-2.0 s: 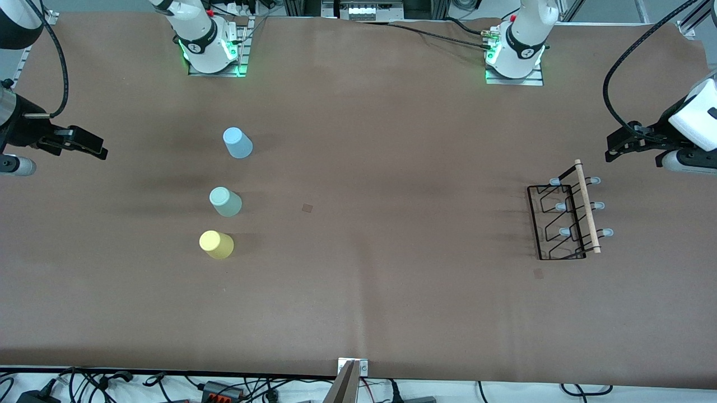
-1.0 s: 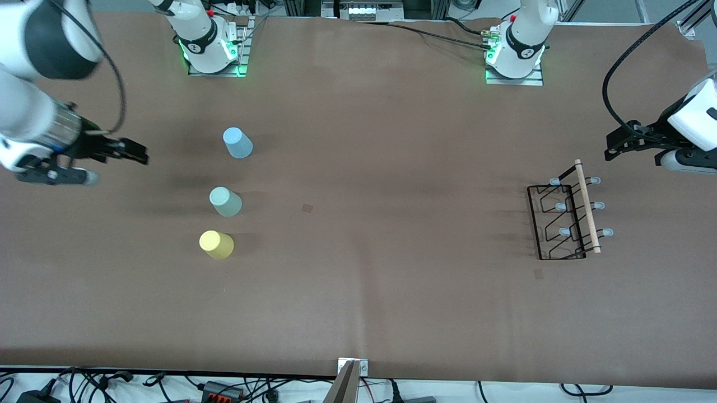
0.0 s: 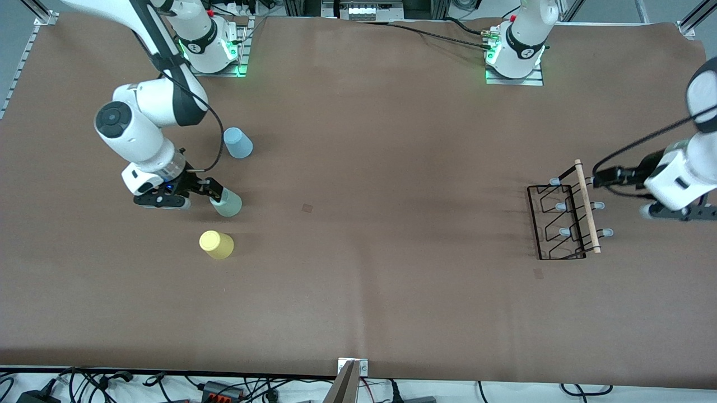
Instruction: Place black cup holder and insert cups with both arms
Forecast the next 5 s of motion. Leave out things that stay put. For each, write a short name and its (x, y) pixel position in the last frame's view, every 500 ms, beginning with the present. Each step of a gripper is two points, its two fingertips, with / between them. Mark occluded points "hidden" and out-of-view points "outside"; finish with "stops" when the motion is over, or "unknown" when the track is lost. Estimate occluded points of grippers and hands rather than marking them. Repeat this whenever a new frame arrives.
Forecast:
black wire cup holder with wooden handle: (569, 215) (569, 215) (568, 214) (555, 203) (533, 194) (454, 192) (403, 192) (382, 193) (376, 195) stops
pale green cup: (225, 201) (225, 201) (225, 201) (221, 201) (217, 200) (205, 185) (200, 177) (201, 176) (205, 174) (231, 164) (304, 134)
robot's left gripper: (596, 184)/(635, 185) (575, 217)/(606, 219) (580, 214)/(589, 214) (584, 213)/(590, 213) (539, 191)/(545, 193) (456, 184)/(462, 185) (395, 187)/(401, 188) (369, 184)/(375, 185) (370, 188)/(381, 189) (407, 185)/(442, 189) (489, 164)/(531, 170)
robot's right gripper: (188, 198)/(217, 200) (204, 200)/(232, 201) (206, 198)/(234, 199) (211, 196)/(233, 197) (201, 193)/(222, 193) (183, 168)/(207, 168) (184, 169)/(208, 167) (184, 168)/(208, 166) (184, 167)/(208, 165) (200, 159)/(224, 160) (294, 119)/(318, 125)

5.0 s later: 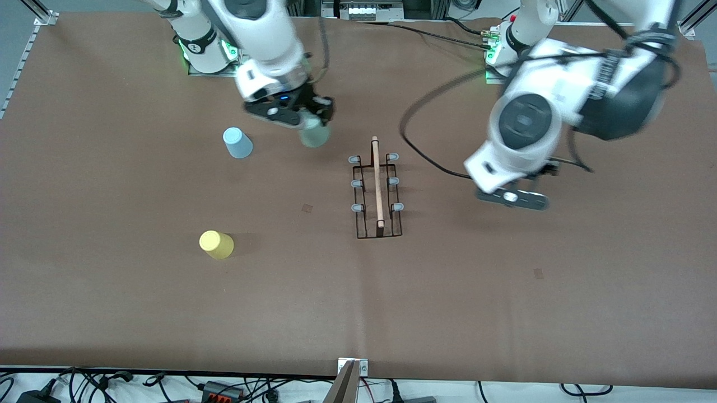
pale green cup: (313, 131) (331, 140) (349, 149) (354, 165) stops
yellow cup: (216, 244) (216, 244) (216, 244) (216, 244) (216, 244) (216, 244) (216, 245) (215, 246) (214, 244) (260, 215) (340, 198)
robot's left gripper: (496, 165)/(538, 171) (562, 172)/(601, 175) (607, 177)/(650, 180) (605, 184)/(650, 187) (608, 173)/(653, 177) (603, 154)/(648, 160) stops
robot's right gripper: (302, 117)/(325, 123) (330, 135)/(351, 141) (343, 139)/(364, 144) (333, 142)/(364, 150) (227, 190)/(263, 190) (201, 227)/(233, 224) (191, 238)/(222, 234) (198, 245)/(228, 240) (199, 245)/(221, 241) (241, 207)/(266, 208) (327, 191)/(350, 196)

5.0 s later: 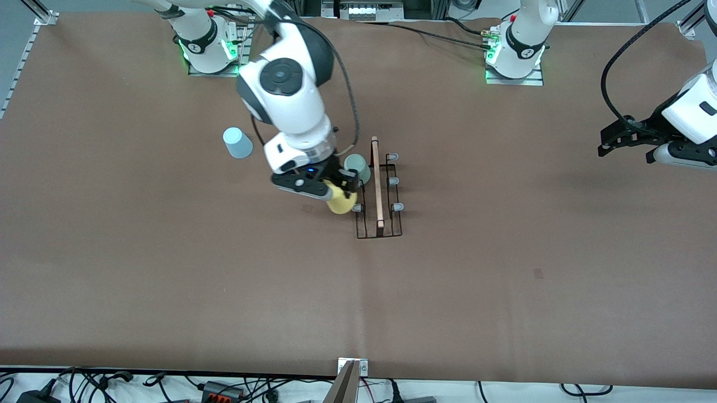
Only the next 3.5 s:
yellow cup: (339, 198) (352, 204) (360, 208) stops
robot's right gripper: (324, 190)/(347, 196) (340, 202)/(362, 207) (346, 201)/(369, 206) (286, 208)/(322, 214) (118, 175)/(162, 183) (51, 147)/(96, 153) (53, 149)/(95, 154) (65, 146)/(108, 149)

